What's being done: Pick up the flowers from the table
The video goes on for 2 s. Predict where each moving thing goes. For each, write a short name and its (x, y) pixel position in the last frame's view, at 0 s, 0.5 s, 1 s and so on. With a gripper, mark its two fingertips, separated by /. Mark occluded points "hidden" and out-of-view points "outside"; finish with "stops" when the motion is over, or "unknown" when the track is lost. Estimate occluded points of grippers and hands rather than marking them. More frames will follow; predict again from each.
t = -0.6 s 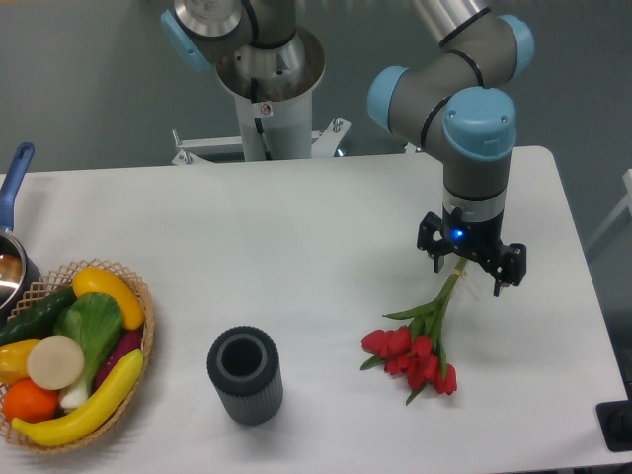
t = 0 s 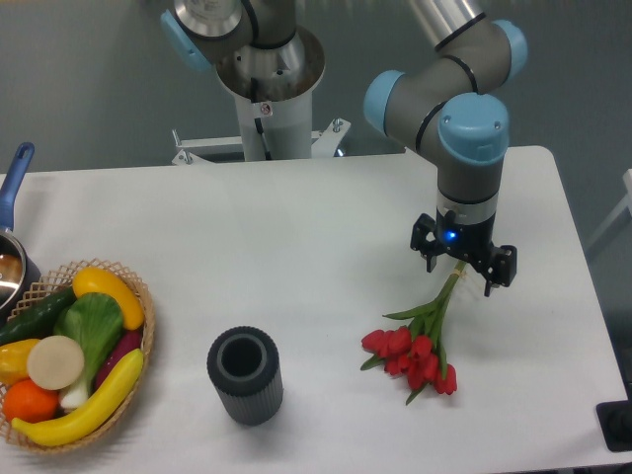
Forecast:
black two-finger gripper: (429, 272)/(487, 295) (417, 276)/(470, 300) (411, 285)/(461, 311) (416, 296)/(455, 319) (436, 296)/(452, 305)

